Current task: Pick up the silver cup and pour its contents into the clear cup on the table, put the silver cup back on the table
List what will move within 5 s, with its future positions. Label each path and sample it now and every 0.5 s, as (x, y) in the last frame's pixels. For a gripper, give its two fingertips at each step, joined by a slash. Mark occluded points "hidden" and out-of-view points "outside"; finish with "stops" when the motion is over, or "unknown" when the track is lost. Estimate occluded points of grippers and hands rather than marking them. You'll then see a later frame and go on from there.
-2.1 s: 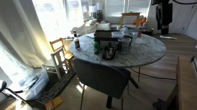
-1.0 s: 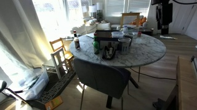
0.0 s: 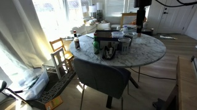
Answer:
silver cup with blue stripes: (124, 46) (124, 46) (124, 46) (124, 46) (124, 46) (124, 46) (126, 43) (129, 38) (131, 34) (133, 31) (135, 28)
gripper: (140, 29)/(139, 33) (130, 34)/(127, 39) (126, 37)/(123, 42) (124, 39)/(121, 44) (123, 44)/(121, 47) (122, 46)/(121, 47) (121, 44)/(121, 44) (126, 38)/(126, 38) (134, 31)/(134, 31) (137, 27)/(137, 27) (136, 25)/(136, 25)

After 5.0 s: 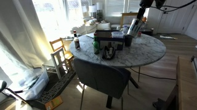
silver cup with blue stripes: (135, 28) (132, 25) (128, 22) (127, 24) (126, 26) (127, 27) (127, 26) (126, 25) stops
gripper: (136, 25)/(136, 25) (134, 21)/(134, 21) (130, 19)/(130, 18) (128, 20)/(128, 20) (128, 23)/(128, 22) (129, 25)/(129, 24) (130, 23)/(130, 23) (129, 22)/(130, 21) stops

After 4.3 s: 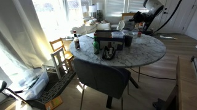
silver cup with blue stripes: (127, 25) (127, 24) (126, 23) (126, 23) (126, 22) (126, 22) (127, 20) (129, 17) (127, 17) (129, 15) (128, 15)
gripper: (130, 22)/(130, 21) (129, 22)/(130, 21) (129, 21)/(130, 20) (130, 20)/(130, 19) (129, 20)/(130, 19) (129, 19)/(130, 19) (131, 17)/(131, 16) (133, 13)/(134, 13) (131, 15)/(131, 14) (133, 11)/(133, 11) (132, 11)/(132, 11)

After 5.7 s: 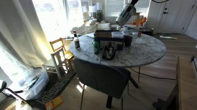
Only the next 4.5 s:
silver cup with blue stripes: (126, 15) (127, 19) (130, 29) (130, 35) (127, 39) (122, 42) (121, 45) (121, 46) stops
gripper: (128, 12)/(128, 12) (129, 16)/(129, 15) (131, 27)/(131, 27) (131, 34)/(131, 34) (125, 39)/(125, 39) (121, 43)/(121, 43) (120, 46)/(120, 46) (118, 40)/(118, 44) (126, 31)/(126, 34) (130, 27)/(131, 30)

